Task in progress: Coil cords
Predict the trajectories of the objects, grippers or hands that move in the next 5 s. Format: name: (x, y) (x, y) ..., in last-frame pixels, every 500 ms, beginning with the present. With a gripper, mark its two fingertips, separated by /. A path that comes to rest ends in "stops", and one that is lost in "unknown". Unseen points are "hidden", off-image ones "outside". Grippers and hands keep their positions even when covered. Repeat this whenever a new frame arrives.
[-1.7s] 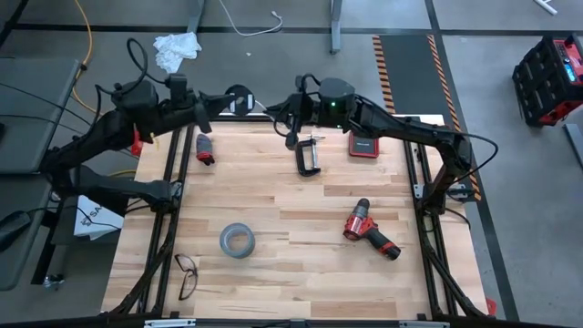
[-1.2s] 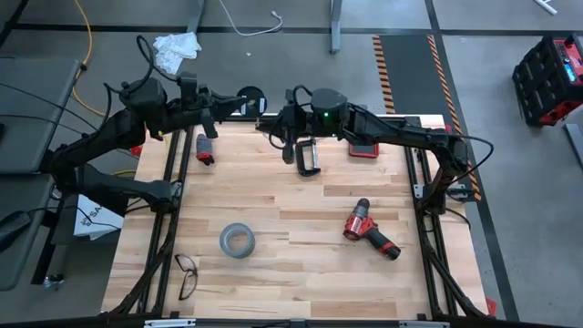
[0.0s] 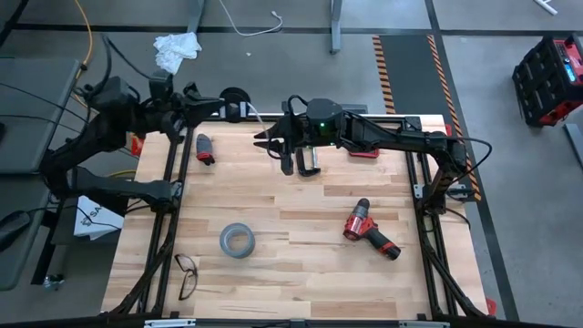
black spool of white cord: (234, 105) (228, 102) (223, 99) (223, 96) (223, 96) (247, 96) (261, 119) (266, 138) (249, 147) (244, 147) (240, 129)
robot's left gripper: (226, 102)/(226, 102) (218, 98)/(218, 98) (213, 96)/(213, 96) (213, 94)/(213, 94) (212, 92)/(212, 92) (237, 86)/(237, 86) (253, 110)/(253, 110) (259, 129)/(259, 129) (242, 139)/(242, 138) (238, 137)/(238, 137) (233, 124)/(233, 124)
robot's right gripper: (255, 143)/(255, 138) (255, 137)/(256, 131) (255, 135)/(256, 130) (255, 134)/(255, 131) (255, 133)/(255, 131) (242, 147)/(242, 147) (240, 137)/(240, 137) (240, 130)/(240, 130) (243, 120)/(243, 120) (245, 120)/(245, 120) (254, 109)/(254, 109)

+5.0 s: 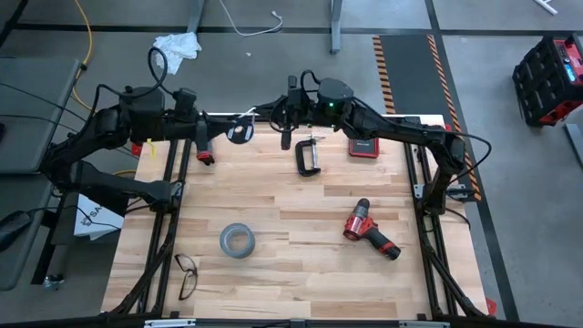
black spool of white cord: (240, 129) (240, 108) (247, 96) (260, 103) (265, 103) (235, 97) (227, 104) (224, 111) stops
robot's left gripper: (233, 124)/(233, 124) (233, 101)/(233, 102) (243, 97)/(244, 97) (256, 101)/(256, 102) (260, 103)/(260, 103) (230, 98)/(230, 98) (217, 100)/(217, 100) (215, 113)/(215, 113) (214, 109)/(214, 109) (214, 106)/(214, 106) (217, 110)/(217, 110)
robot's right gripper: (254, 109)/(254, 109) (260, 111)/(260, 111) (259, 121)/(259, 121) (262, 130)/(262, 130) (264, 137)/(264, 137) (262, 150)/(262, 149) (252, 153)/(253, 144) (258, 142)/(260, 127) (268, 142)/(270, 128) (265, 138)/(267, 123) (267, 136)/(269, 121)

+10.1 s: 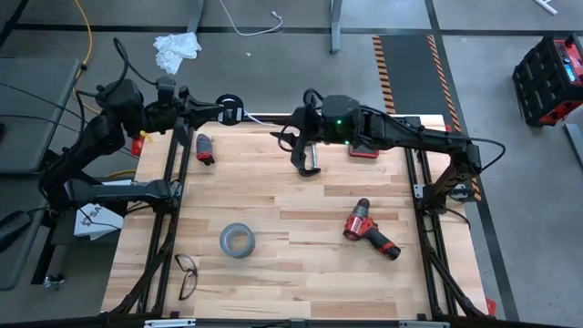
black spool of white cord: (230, 110) (231, 111) (231, 111) (231, 111) (231, 110) (231, 109) (232, 116) (234, 127) (236, 131) stops
robot's left gripper: (222, 108)/(222, 108) (225, 108)/(225, 108) (225, 109)/(225, 109) (225, 108)/(225, 109) (224, 107)/(224, 107) (224, 107)/(224, 107) (225, 108)/(225, 108) (225, 129)/(225, 129) (232, 132)/(232, 132) (228, 129)/(228, 129) (229, 128)/(228, 128)
robot's right gripper: (272, 133)/(274, 124) (268, 131)/(272, 117) (268, 130)/(272, 115) (270, 128)/(273, 112) (273, 120)/(278, 104) (275, 124)/(279, 110) (284, 142)/(285, 129) (281, 160)/(282, 146) (277, 168)/(279, 154) (281, 167)/(282, 157) (281, 164)/(282, 155)

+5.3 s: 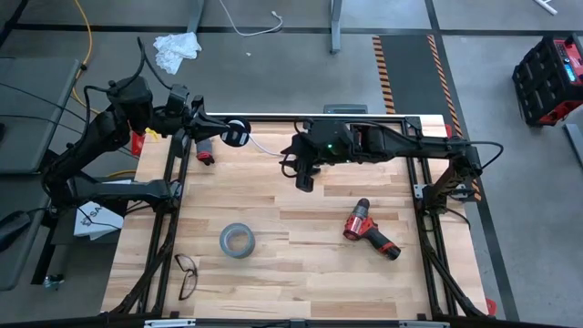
black spool of white cord: (236, 132) (240, 127) (244, 122) (249, 117) (252, 117) (254, 117) (255, 115) (254, 121) stops
robot's left gripper: (229, 128)/(228, 128) (229, 128)/(229, 128) (229, 126)/(229, 127) (242, 114)/(242, 114) (248, 114)/(248, 114) (248, 114)/(248, 114) (248, 111)/(248, 111) (248, 112)/(248, 112) (246, 118)/(246, 118) (245, 122)/(245, 123) (245, 113)/(245, 113)
robot's right gripper: (281, 162)/(282, 154) (279, 161)/(280, 152) (280, 155)/(280, 154) (280, 154)/(280, 154) (280, 154)/(280, 154) (277, 154)/(277, 154) (274, 156)/(274, 156) (271, 165)/(271, 165) (272, 170)/(272, 170) (272, 173)/(272, 173) (266, 179)/(266, 179)

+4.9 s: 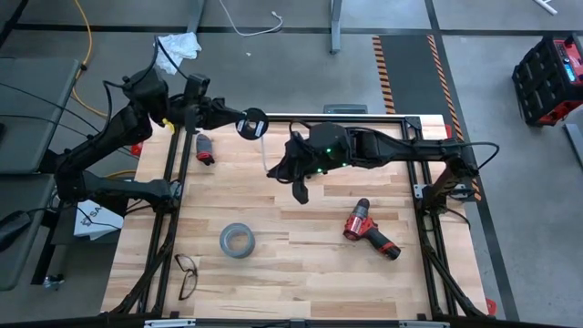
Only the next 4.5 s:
black spool of white cord: (252, 124) (252, 116) (255, 110) (260, 116) (265, 124) (265, 133) (259, 142) (246, 145) (240, 141) (240, 135)
robot's left gripper: (245, 115)/(245, 115) (243, 104)/(243, 104) (245, 96)/(245, 96) (252, 108)/(252, 108) (263, 114)/(263, 114) (259, 120)/(258, 120) (252, 132)/(251, 132) (238, 141)/(238, 141) (235, 134)/(235, 134) (237, 133)/(237, 133)
robot's right gripper: (269, 178)/(269, 178) (256, 176)/(256, 176) (249, 165)/(249, 165) (250, 146)/(250, 146) (251, 142)/(251, 142) (252, 128)/(252, 128) (254, 117)/(254, 117) (254, 116)/(254, 116) (261, 111)/(261, 111) (288, 156)/(288, 156)

